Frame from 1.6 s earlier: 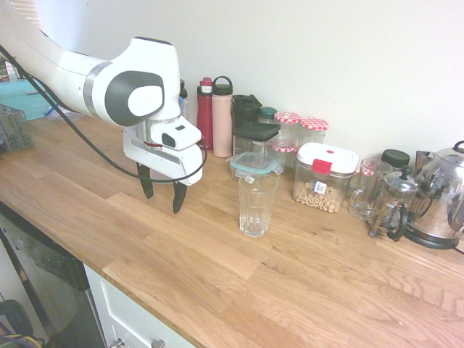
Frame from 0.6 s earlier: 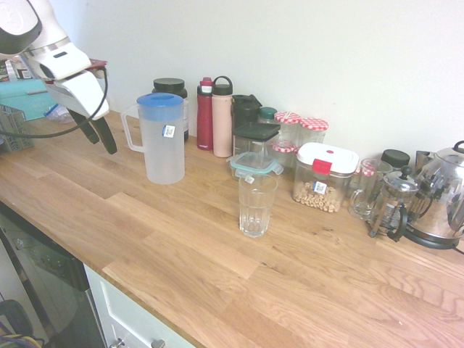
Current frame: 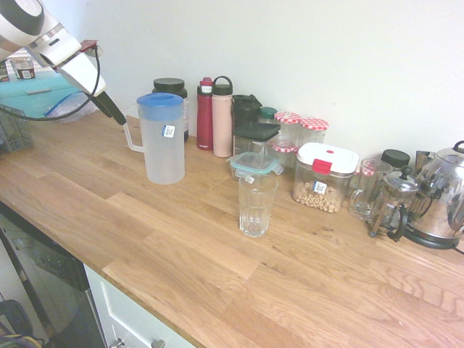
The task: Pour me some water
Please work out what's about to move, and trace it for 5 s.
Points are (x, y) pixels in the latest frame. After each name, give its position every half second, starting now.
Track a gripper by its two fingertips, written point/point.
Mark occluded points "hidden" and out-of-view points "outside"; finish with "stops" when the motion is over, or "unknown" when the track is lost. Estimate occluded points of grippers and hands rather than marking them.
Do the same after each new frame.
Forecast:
translucent pitcher with blue lid: (160, 138) (161, 137) (162, 137) (165, 136) (162, 136) (146, 143) (145, 157) (153, 173) (177, 192) (216, 209) (281, 219)
gripper: (126, 118)/(114, 111) (136, 120)/(127, 112) (140, 119)/(133, 112) (142, 121)/(138, 117) (141, 119)/(140, 118) (119, 116)/(118, 116) (130, 139)/(127, 139) (153, 151)/(149, 151) (160, 164)/(156, 164) (221, 183)/(216, 183) (300, 179)/(295, 180)

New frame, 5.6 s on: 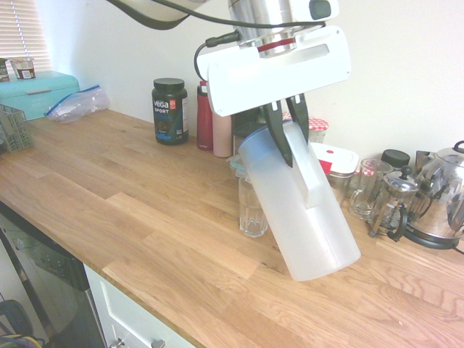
translucent pitcher with blue lid: (299, 201) (299, 209) (296, 210) (287, 199) (263, 199) (227, 215) (169, 165) (129, 131) (128, 121) (136, 120) (150, 136)
gripper: (299, 151)/(295, 152) (287, 159)/(283, 160) (283, 153)/(280, 155) (281, 149)/(277, 150) (272, 158)/(268, 159) (233, 190)/(228, 190) (157, 153)/(153, 152) (100, 117)/(97, 116) (98, 99)/(96, 98) (114, 111)/(113, 110) (127, 127)/(126, 126)

